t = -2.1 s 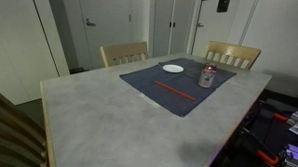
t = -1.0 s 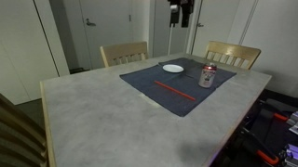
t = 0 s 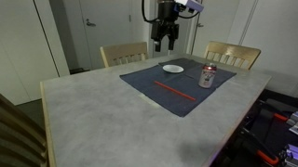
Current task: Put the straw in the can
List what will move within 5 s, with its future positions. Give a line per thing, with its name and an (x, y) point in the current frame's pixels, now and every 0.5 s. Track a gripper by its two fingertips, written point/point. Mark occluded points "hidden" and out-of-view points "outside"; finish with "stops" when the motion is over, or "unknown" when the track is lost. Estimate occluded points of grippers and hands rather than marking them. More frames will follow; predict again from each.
gripper: (170, 49)/(158, 51) (166, 59)/(156, 63) (165, 68)/(156, 73) (167, 72)/(157, 78) (168, 78)/(158, 84) (167, 80)/(158, 87) (167, 81)/(158, 87) (167, 82)/(160, 87) (168, 83)/(162, 88) stops

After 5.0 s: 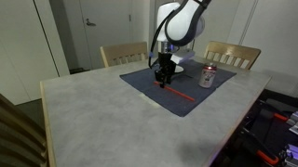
red straw: (174, 91) (175, 91) (176, 89) (172, 80) (168, 71) (165, 61) (167, 51) (175, 42) (181, 35) (185, 33) (188, 30)
gripper: (168, 83)/(162, 87) (166, 85)/(165, 86) (166, 85)/(165, 85) (165, 81)/(164, 82) (160, 69)/(159, 70) (156, 54)/(155, 54) (159, 45)/(158, 45) (168, 34)/(167, 34) (176, 25)/(174, 25) (181, 22)/(180, 23) (181, 23)/(180, 23)

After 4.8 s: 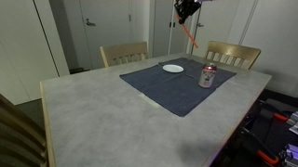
red straw: (187, 32) (189, 29) (190, 26) (201, 24) (212, 23) (215, 28) (216, 31) (215, 34) (213, 41) (211, 45) (210, 46)
gripper: (181, 23)/(180, 23) (181, 22)/(180, 22) (184, 15)/(183, 15) (193, 13)/(192, 13) (208, 9)/(207, 10) (213, 12)/(211, 13) (216, 15)/(214, 16) (215, 17)/(213, 17) (213, 26)/(211, 26) (210, 31)/(208, 31) (209, 32)/(207, 32)

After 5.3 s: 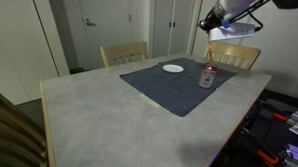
red straw: (210, 46) (210, 46) (210, 45) (210, 46) (210, 45) (210, 44) (211, 47) (212, 49) (212, 53) (210, 57) (212, 57)
silver and red soda can: (207, 76) (207, 76) (208, 76) (208, 76) (207, 76) (207, 76) (207, 76) (208, 76) (212, 76) stops
gripper: (208, 31)/(207, 32) (209, 30)/(207, 30) (210, 31)/(208, 31) (210, 31)/(208, 31) (209, 30)/(207, 31) (209, 29)/(207, 30) (210, 31)/(208, 31) (211, 35)/(209, 35) (210, 39)/(208, 40) (208, 43)/(206, 43) (209, 42)/(207, 43)

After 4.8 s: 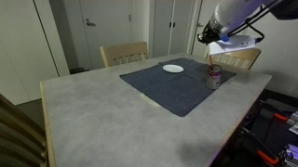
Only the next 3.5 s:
gripper: (208, 43)/(206, 44) (212, 41)/(210, 42) (213, 41)/(211, 41) (216, 39)/(209, 41) (221, 37)/(204, 40) (222, 31)/(203, 35) (225, 18)/(205, 26) (219, 13)/(200, 21)

